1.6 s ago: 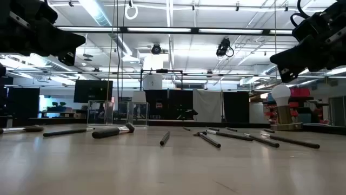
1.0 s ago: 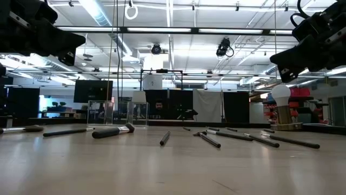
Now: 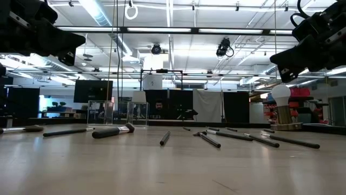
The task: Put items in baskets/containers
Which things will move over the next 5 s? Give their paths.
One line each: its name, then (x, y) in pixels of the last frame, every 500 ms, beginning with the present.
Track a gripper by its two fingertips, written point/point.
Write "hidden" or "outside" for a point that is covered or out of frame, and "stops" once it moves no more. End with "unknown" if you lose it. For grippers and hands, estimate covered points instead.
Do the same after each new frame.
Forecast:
thin black makeup brush: (230, 135) (230, 135) (230, 135) (230, 135) (230, 135) (230, 135) (231, 135) (234, 135) (236, 135) (227, 124) (201, 96)
thin black brush with silver ferrule: (262, 140) (262, 140) (262, 140) (262, 140) (262, 140) (262, 140) (266, 140) (279, 140) (291, 140) (298, 140) (298, 140)
slim black makeup brush: (290, 140) (290, 140) (290, 140) (290, 140) (290, 140) (290, 140) (296, 140) (312, 140) (327, 139) (336, 139) hidden
robot's right gripper: (272, 59)/(271, 60) (272, 59)/(271, 60) (272, 59)/(271, 60) (270, 16)/(270, 16) (239, 41)/(239, 41) (208, 79)/(210, 83) (212, 124)/(221, 123) (214, 140)/(221, 137) (219, 144)/(219, 144) (211, 139)/(211, 139) (191, 99)/(191, 99)

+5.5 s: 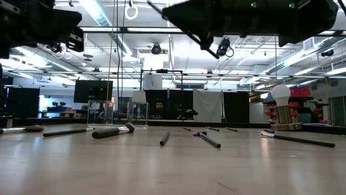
thin black makeup brush: (183, 30) (189, 6) (195, 1) (197, 1) (191, 6) (168, 36) (126, 64) (116, 77) (106, 89) (103, 97) (104, 103)
robot's left gripper: (83, 19)/(81, 18) (124, 26)/(122, 24) (193, 17)/(189, 7) outside outside (174, 55)/(174, 54) (131, 76)/(131, 75) (117, 87)/(117, 87) (108, 97)/(108, 97) (103, 101)/(104, 101) (101, 103)/(103, 102)
robot's right gripper: (163, 13)/(163, 13) outside outside outside outside outside/(175, 5) (173, 11)/(176, 18) (172, 16)/(175, 23) (172, 19)/(175, 25) stops

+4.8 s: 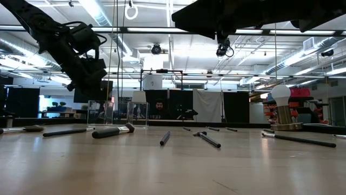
thin black makeup brush: (103, 100) (107, 108) stops
slim black makeup brush: (344, 137) (344, 137) (344, 137) (344, 137) (344, 137) (344, 137) (343, 137) (333, 138) (322, 139) (319, 139) (319, 139)
robot's left gripper: (102, 103)/(103, 102) (104, 95)/(106, 95) (113, 65)/(113, 63) (118, 51)/(117, 50) (118, 52)/(117, 51) stops
robot's right gripper: (172, 19)/(175, 25) (172, 19)/(175, 25) (178, 46)/(181, 52) (274, 98)/(278, 101) (343, 114)/outside outside (344, 144)/(345, 144) (323, 142)/(323, 142) (302, 142)/(304, 142) (290, 144)/(294, 142) (295, 147)/(295, 146)

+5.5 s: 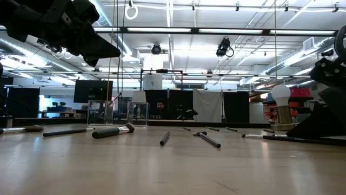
slim black makeup brush: (318, 139) (296, 92) (254, 21) (232, 5) (231, 5) (231, 4) (230, 5) (229, 6) (213, 21) (170, 49) (132, 69)
robot's left gripper: (120, 54)/(119, 52) (120, 49)/(118, 47) (136, 22)/(133, 20) outside outside outside outside outside outside (161, 39)/(161, 39) (125, 53)/(125, 53)
robot's right gripper: (293, 140)/(293, 140) (265, 87)/(265, 87) outside outside outside outside outside outside outside/(195, 7) (214, 18)/(218, 25) (205, 33)/(210, 38)

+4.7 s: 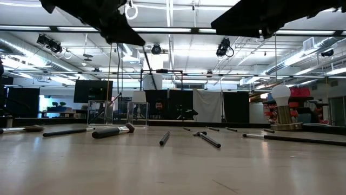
slim black makeup brush: (148, 62) (121, 73) (117, 84) (116, 103) (119, 109) (122, 111) stops
robot's left gripper: (143, 44)/(143, 44) (122, 57)/(122, 57) (119, 68)/(119, 68) (122, 88)/(123, 88) (128, 88)/(129, 88) (132, 83)/(133, 82) (128, 65)/(129, 64) (74, 77)/(74, 77) (17, 89)/(18, 87) outside outside
robot's right gripper: (211, 27)/(216, 32) (201, 35)/(206, 40) (200, 36)/(205, 41) (200, 37)/(205, 42) (200, 37)/(205, 42) (201, 38)/(205, 43) (201, 55)/(207, 59) (194, 83)/(200, 84) (186, 80)/(191, 81) (182, 77)/(187, 79) (182, 76)/(187, 79)

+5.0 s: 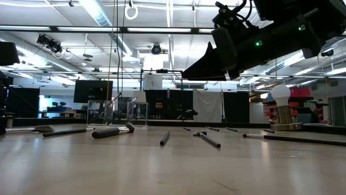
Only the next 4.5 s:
large fluffy makeup brush: (11, 131) (11, 131) (42, 112) (99, 75) (142, 43) (156, 40) (160, 47) (153, 63) (144, 82) (144, 96)
robot's left gripper: outside outside (49, 111)/(49, 111) (104, 76)/(104, 76) (151, 39)/(151, 38) (156, 34)/(157, 34) (154, 35)/(155, 34) (98, 65)/(99, 64) (94, 63)/(97, 64) (94, 63)/(98, 65)
robot's right gripper: (182, 76)/(187, 79) (182, 76)/(186, 78) (179, 70)/(184, 73) (176, 68)/(176, 74) (168, 32)/(171, 43) (162, 19)/(167, 29) (165, 32)/(166, 34) (152, 38)/(152, 38) (145, 66)/(145, 66) (143, 83)/(144, 84)

